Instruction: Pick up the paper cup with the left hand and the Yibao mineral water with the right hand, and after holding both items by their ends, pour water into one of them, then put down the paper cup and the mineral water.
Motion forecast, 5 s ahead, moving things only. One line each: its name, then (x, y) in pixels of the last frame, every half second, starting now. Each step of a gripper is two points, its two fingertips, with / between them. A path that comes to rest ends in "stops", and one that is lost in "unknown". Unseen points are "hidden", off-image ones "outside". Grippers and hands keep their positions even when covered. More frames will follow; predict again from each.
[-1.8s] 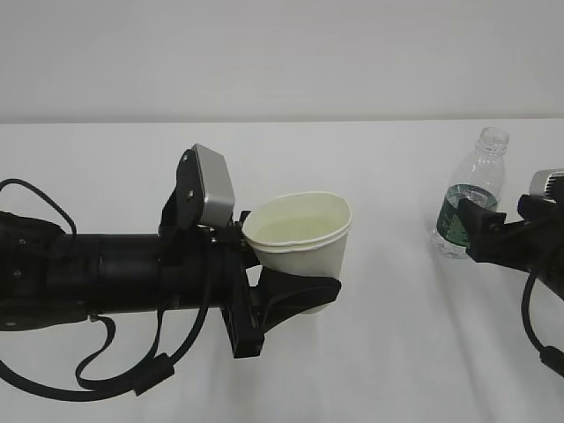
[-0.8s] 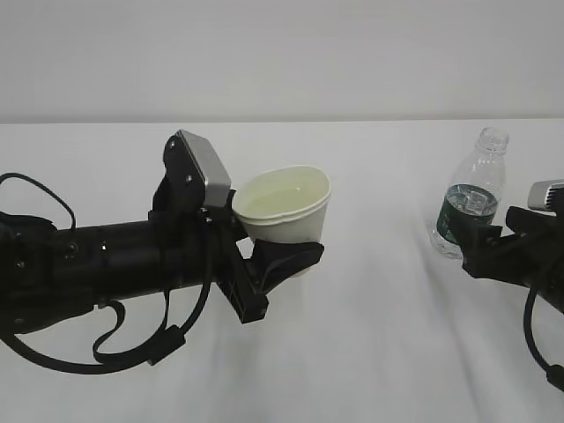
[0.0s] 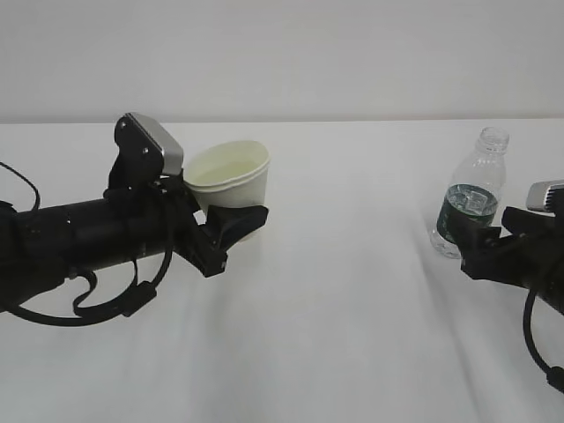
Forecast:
white paper cup: (230, 189) (201, 175) (178, 176) (161, 171) (142, 175) (126, 177) (114, 173) (98, 171) (88, 174) (91, 180) (87, 176)
robot's left gripper: (244, 193)/(266, 214) (214, 178)/(236, 195) (192, 183)/(215, 197) (171, 176)/(195, 187) (149, 183)/(174, 192) (138, 182)/(163, 190) (127, 181)/(153, 188) (105, 178)/(132, 183) (98, 184)/(125, 188) (101, 188)/(127, 192) (98, 182)/(124, 186)
robot's right gripper: (452, 223)/(500, 218) (450, 224)/(497, 218) (448, 225)/(494, 218) (446, 226)/(492, 219) stops

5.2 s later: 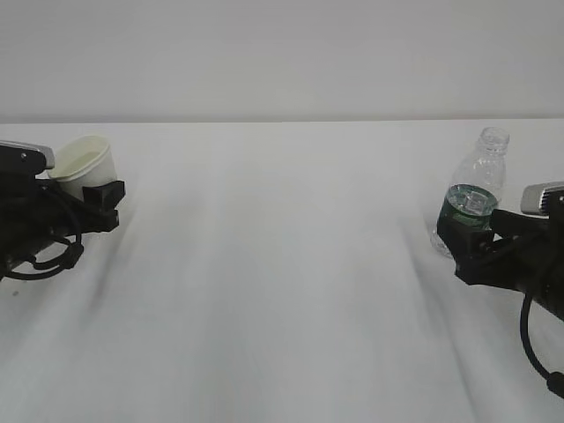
white paper cup: (86, 174) (90, 196) (86, 196) (89, 208) stops
robot's left gripper: (98, 183)/(124, 187) (100, 202)/(127, 206) (96, 202)/(123, 205) (98, 214)/(125, 217) (99, 214)/(125, 217) (96, 214)/(130, 217) (94, 205)/(129, 209) (90, 205)/(126, 209) (84, 204)/(121, 209) (77, 215)/(114, 219) (68, 214)/(107, 218)

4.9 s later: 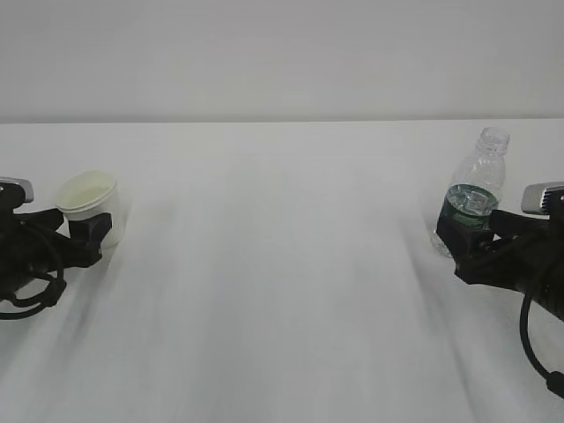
robot's left gripper: (72, 215)/(110, 219) (62, 222)/(101, 227) (56, 206)/(96, 211) (48, 187)/(90, 192) (40, 170)/(83, 176) (31, 154)/(74, 161) (25, 145)/(69, 152) (9, 124)/(54, 133) outside/(37, 119) outside/(26, 112) outside/(8, 102)
robot's right gripper: (443, 226)/(487, 220) (443, 226)/(487, 220) (441, 226)/(485, 221) (442, 217)/(485, 211) (458, 203)/(505, 198) (494, 195)/(547, 194) (522, 174)/outside (531, 166)/outside (533, 164)/outside (539, 165)/outside (545, 160)/outside

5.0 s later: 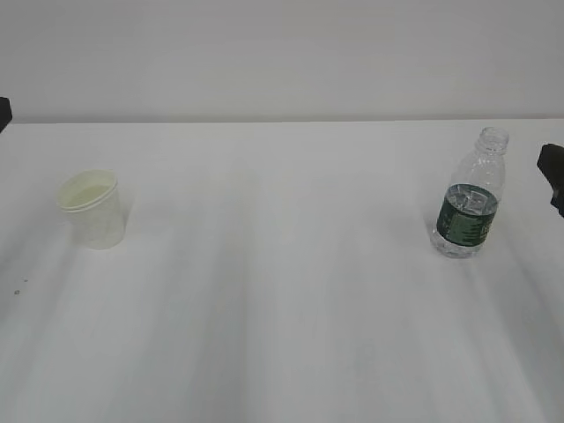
robot's left gripper: outside/(8, 102) outside outside outside outside outside outside outside outside outside outside
robot's right gripper: (545, 160)/outside (556, 156)/outside outside outside outside outside outside outside outside outside outside

